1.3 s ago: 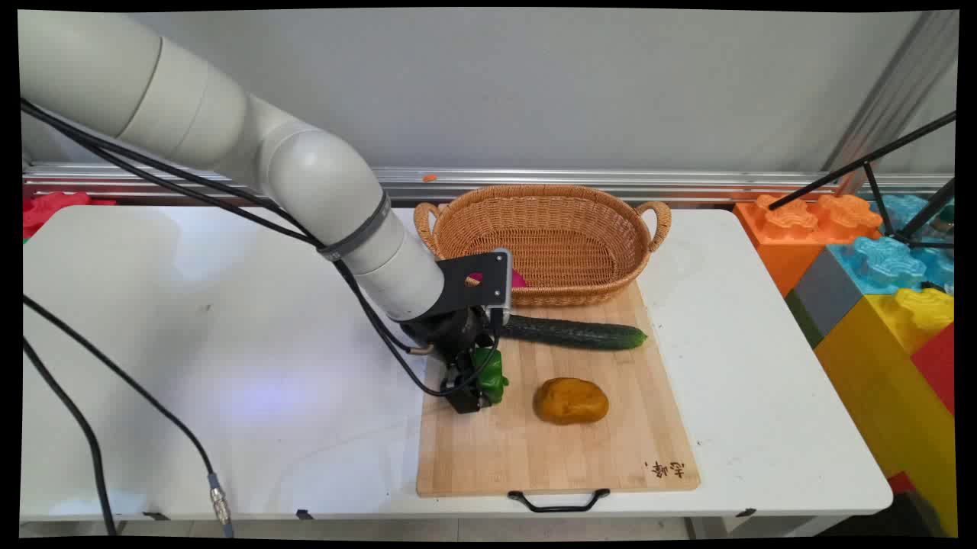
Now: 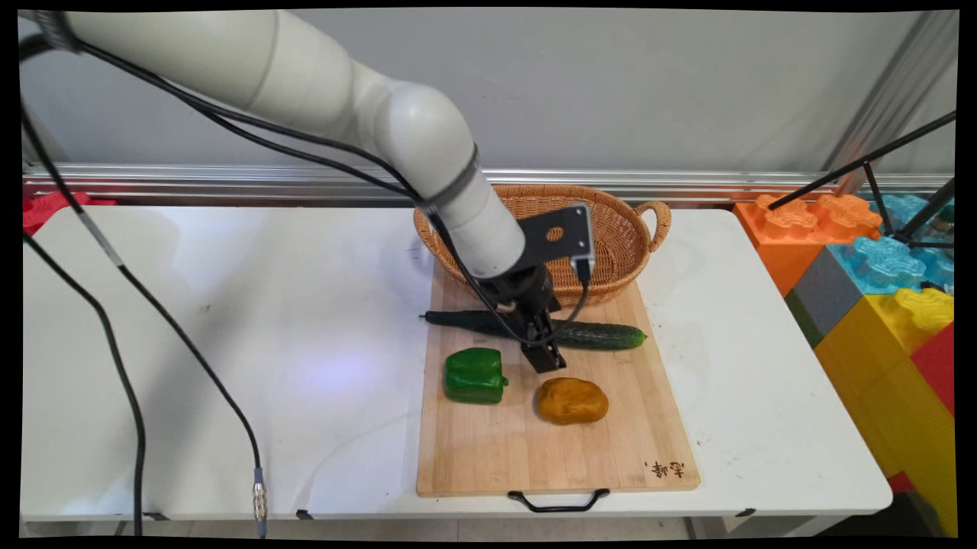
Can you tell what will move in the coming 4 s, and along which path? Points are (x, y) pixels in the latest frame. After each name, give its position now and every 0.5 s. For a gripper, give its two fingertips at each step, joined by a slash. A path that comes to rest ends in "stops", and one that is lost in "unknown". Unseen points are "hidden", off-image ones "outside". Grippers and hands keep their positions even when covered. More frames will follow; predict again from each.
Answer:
green cucumber: (536, 329) (536, 329) (536, 329) (536, 329) (538, 329) (539, 328) (549, 310) (557, 234) (544, 219)
brown potato: (571, 401) (572, 402) (572, 402) (579, 401) (589, 398) (599, 395) stops
robot gripper: (550, 369)/(542, 348) (552, 375)/(547, 346) (555, 380)/(552, 345) (557, 378)/(556, 341) (560, 371)/(559, 336) (563, 363)/(563, 330) (569, 346)/(571, 315) (575, 268)/(577, 241) (561, 250)/(562, 224)

